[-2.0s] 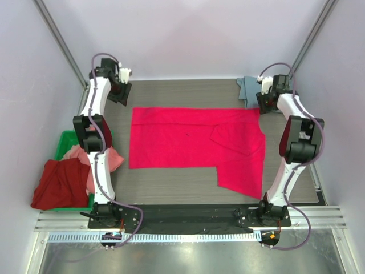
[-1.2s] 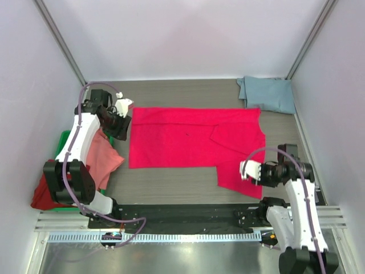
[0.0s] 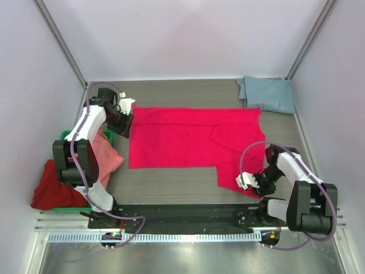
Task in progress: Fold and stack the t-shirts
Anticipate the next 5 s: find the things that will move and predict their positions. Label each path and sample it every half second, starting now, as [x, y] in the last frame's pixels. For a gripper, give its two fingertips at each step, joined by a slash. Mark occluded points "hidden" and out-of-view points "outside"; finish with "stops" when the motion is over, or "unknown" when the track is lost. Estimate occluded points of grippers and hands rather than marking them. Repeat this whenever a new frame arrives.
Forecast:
bright pink-red t-shirt: [202, 143] [202, 143] [200, 142] [200, 142] [200, 142] [200, 142] [200, 142] [200, 142] [200, 141] [200, 138] [199, 133]
robot's left gripper: [122, 134]/[129, 137] [122, 131]/[129, 134] [122, 152]/[127, 155] [128, 163]/[134, 165] [129, 165]/[134, 167] [129, 170]/[133, 171] [130, 169]/[134, 171] [130, 169]/[133, 170] [130, 169]/[130, 169] [132, 154]/[132, 154] [132, 146]/[132, 146]
robot's right gripper: [259, 197]/[256, 191] [258, 192]/[258, 192] [258, 173]/[258, 173] [258, 174]/[258, 174] [258, 174]/[258, 174] [258, 173]/[258, 173] [258, 172]/[258, 172] [259, 174]/[259, 174] [259, 175]/[259, 175] [262, 157]/[262, 157] [265, 138]/[265, 138]

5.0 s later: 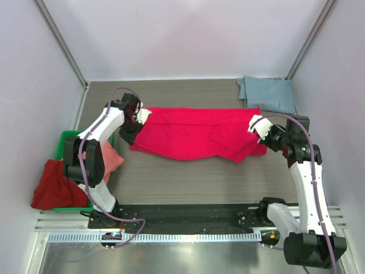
robot's left gripper: [132, 144]/[132, 145] [137, 132]/[137, 132] [134, 127]/[134, 127] [131, 124]/[133, 125] [145, 129]/[146, 130] [143, 133]/[145, 134] stops
robot's right gripper: [265, 137]/[265, 137] [264, 118]/[264, 118] [259, 104]/[259, 104] [255, 104]/[260, 99] [231, 124]/[235, 119] [231, 130]/[234, 125] [230, 131]/[233, 125] [229, 132]/[232, 127] [228, 134]/[231, 130] [229, 130]/[230, 130] [217, 118]/[219, 113]

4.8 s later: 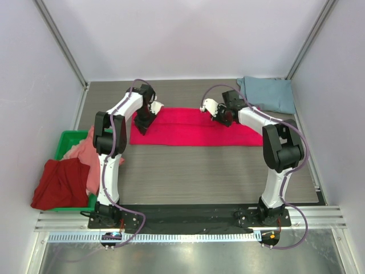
bright pink-red t-shirt: [198, 127] [198, 127] [198, 127] [198, 127] [197, 126] [196, 126] [196, 126] [196, 126] [195, 126] [192, 134] [193, 140]
robot's left gripper: [142, 133]/[144, 134] [139, 123]/[142, 126] [144, 132]/[144, 132] [144, 134]/[144, 134] [143, 134]/[144, 134] [138, 129]/[142, 133] [136, 135]/[138, 140] [134, 143]/[136, 146] [134, 141]/[134, 142] [131, 156]/[131, 156] [139, 172]/[139, 172]
robot's right gripper: [221, 123]/[222, 121] [225, 112]/[228, 107] [223, 127]/[225, 124] [226, 126]/[227, 123] [223, 107]/[225, 104] [225, 93]/[229, 89] [227, 100]/[230, 96] [227, 101]/[231, 97] [230, 104]/[233, 100] [241, 112]/[245, 109] [243, 125]/[247, 122]

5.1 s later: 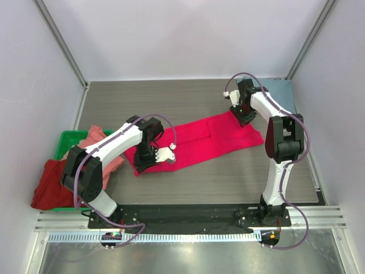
bright pink-red t-shirt: [193, 142] [191, 142] [180, 144] [174, 148] [174, 148] [176, 146] [181, 142] [185, 139] stops
robot's left gripper: [140, 173]/[140, 173] [146, 178]/[146, 178] [166, 189]/[166, 189] [187, 185]/[187, 189] [175, 183]/[175, 186] [174, 185]/[174, 188] [192, 175]/[192, 178] [199, 153]/[201, 159] [152, 149]/[161, 148] [153, 178]/[160, 174] [154, 182]/[160, 177]
robot's right gripper: [242, 127]/[246, 125] [233, 120]/[237, 118] [206, 105]/[209, 103] [195, 99]/[199, 95] [205, 98]/[209, 95] [203, 104]/[207, 101] [200, 93]/[204, 89] [204, 88]/[210, 84] [211, 111]/[218, 110] [203, 179]/[209, 180] [204, 185]/[210, 187]

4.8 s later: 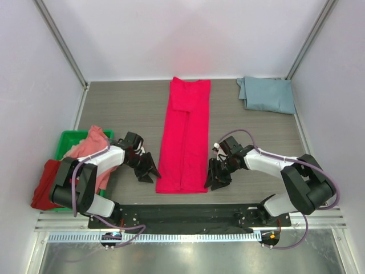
bright pink-red t-shirt: [185, 139] [185, 139] [186, 136] [186, 127] [187, 118] [187, 115] stops
robot's left gripper: [154, 181]/[160, 176] [155, 183]/[161, 178] [159, 185]/[159, 185] [164, 153]/[164, 153] [165, 126]/[166, 126] [168, 122]/[168, 122] [164, 116]/[169, 115] [152, 139]/[159, 136] [158, 146]/[165, 142] [160, 146]/[164, 143] [163, 146]/[163, 146]
robot's right gripper: [205, 187]/[211, 189] [202, 184]/[208, 187] [203, 187]/[206, 187] [203, 163]/[203, 163] [204, 132]/[204, 132] [204, 120]/[204, 120] [202, 117]/[207, 120] [212, 133]/[218, 138] [207, 146]/[212, 150] [203, 147]/[207, 150] [206, 147]/[206, 148]

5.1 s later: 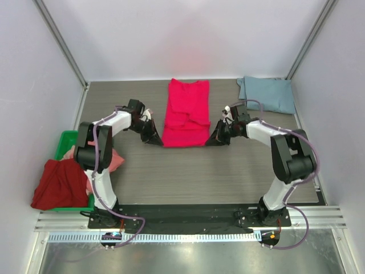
bright pink-red t-shirt: [187, 115] [191, 119] [193, 119] [194, 114] [195, 110] [195, 110] [195, 110] [195, 110] [195, 110] [205, 105] [225, 99]
robot's left gripper: [163, 144]/[163, 144] [163, 142]/[163, 142] [169, 130]/[169, 130] [173, 104]/[173, 104] [163, 84]/[174, 84] [173, 96]/[176, 96] [184, 118]/[186, 118] [184, 121]/[186, 121] [184, 122]/[186, 121] [183, 119]/[186, 118] [183, 117]/[186, 116]
robot's right gripper: [206, 144]/[207, 144] [211, 143]/[212, 143] [214, 146]/[214, 146] [216, 106]/[216, 106] [209, 81]/[218, 83] [222, 94]/[230, 97] [217, 104]/[223, 108] [211, 106]/[216, 110] [207, 111]/[208, 112] [217, 102]/[217, 102] [238, 94]/[238, 94]

